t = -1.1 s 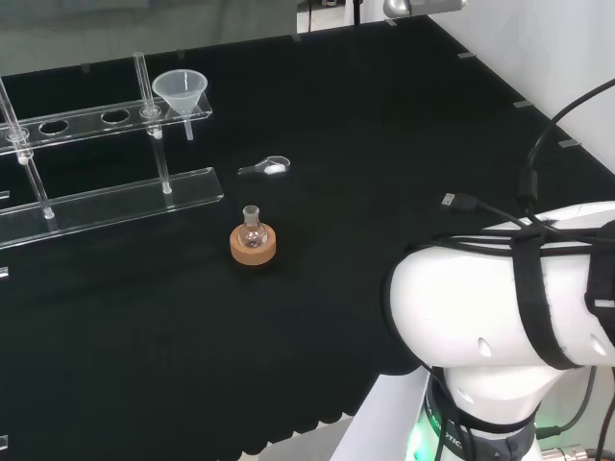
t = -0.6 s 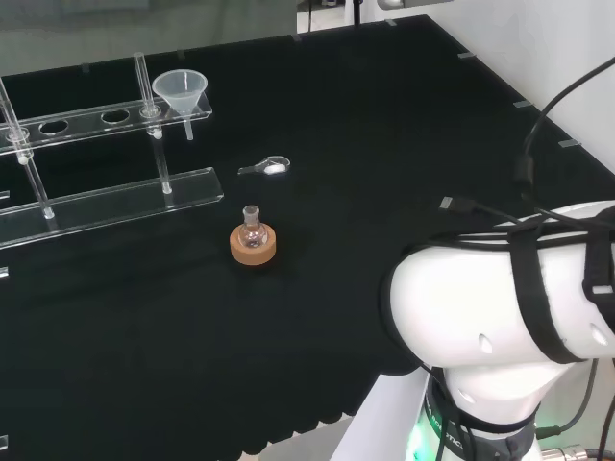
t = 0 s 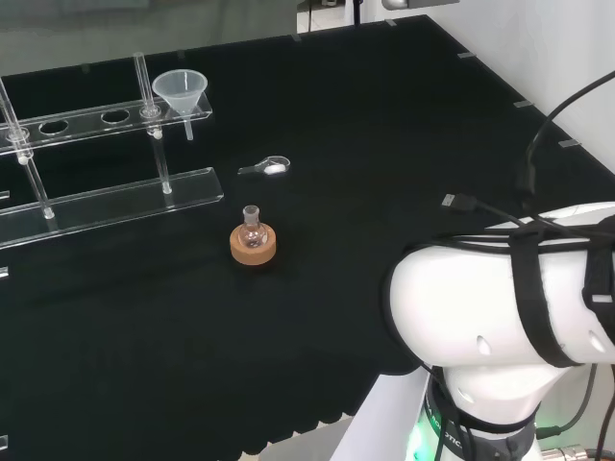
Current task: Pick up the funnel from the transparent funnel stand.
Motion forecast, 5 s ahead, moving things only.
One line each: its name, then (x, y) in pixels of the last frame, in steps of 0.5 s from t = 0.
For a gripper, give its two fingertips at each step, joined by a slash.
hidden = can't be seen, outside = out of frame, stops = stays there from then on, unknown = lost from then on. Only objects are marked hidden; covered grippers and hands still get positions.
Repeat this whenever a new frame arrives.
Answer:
translucent plastic funnel: (182, 96) (182, 96) (182, 96) (182, 96) (182, 96) (182, 96) (182, 96) (182, 96) (182, 96) (180, 89) (178, 76)
robot gripper: outside outside outside outside (173, 52)/(191, 36) (162, 79)/(183, 60) (162, 95)/(182, 73) (166, 102)/(181, 77) (170, 109)/(179, 81) (170, 105)/(177, 77) (168, 95)/(175, 67)

